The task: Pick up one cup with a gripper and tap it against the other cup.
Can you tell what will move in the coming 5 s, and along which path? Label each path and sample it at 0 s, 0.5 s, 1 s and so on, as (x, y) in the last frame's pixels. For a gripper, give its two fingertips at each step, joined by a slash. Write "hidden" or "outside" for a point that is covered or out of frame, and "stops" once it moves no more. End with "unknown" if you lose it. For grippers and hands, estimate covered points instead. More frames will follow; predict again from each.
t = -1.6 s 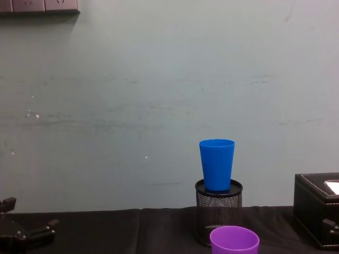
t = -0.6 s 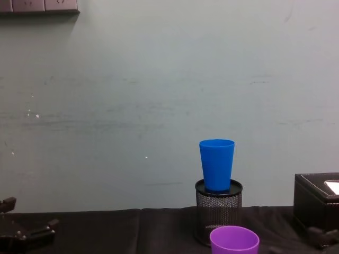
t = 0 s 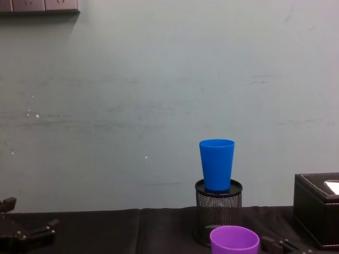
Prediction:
purple plastic cup: (234, 252) (232, 248) (232, 238) (235, 205) (237, 200) stops
right gripper: (225, 253)/(263, 243) (216, 247)/(254, 235) (209, 234)/(248, 221) (211, 195)/(249, 183) (213, 189)/(252, 178) stops

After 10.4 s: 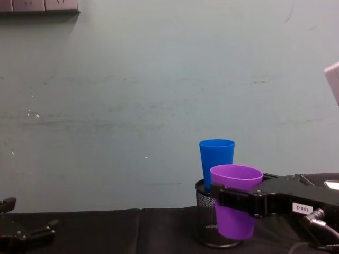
purple plastic cup: (236, 201) (236, 201) (236, 201) (236, 201) (236, 201) (236, 201) (236, 201) (237, 201) (249, 193) (237, 178) (236, 178)
right gripper: (212, 190)/(251, 179) (212, 190)/(251, 179) (212, 190)/(251, 179) (212, 190)/(251, 179) (212, 190)/(251, 179) (212, 190)/(251, 179) (213, 190)/(251, 179) (213, 190)/(251, 179) (227, 182)/(260, 174) (216, 167)/(244, 163) (215, 167)/(243, 163)

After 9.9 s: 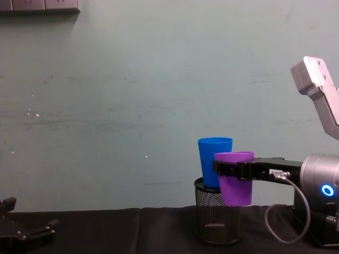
purple plastic cup: (235, 178) (235, 178) (235, 178) (235, 178) (235, 178) (234, 178) (232, 179) (233, 210) (235, 236) (238, 252) (242, 253)
right gripper: (214, 166)/(241, 162) (214, 166)/(241, 162) (214, 166)/(241, 162) (214, 166)/(241, 162) (214, 166)/(241, 162) (212, 166)/(241, 162) (209, 166)/(240, 161) (206, 196)/(241, 186) (211, 232)/(249, 225) (212, 235)/(255, 225) (230, 185)/(277, 172)

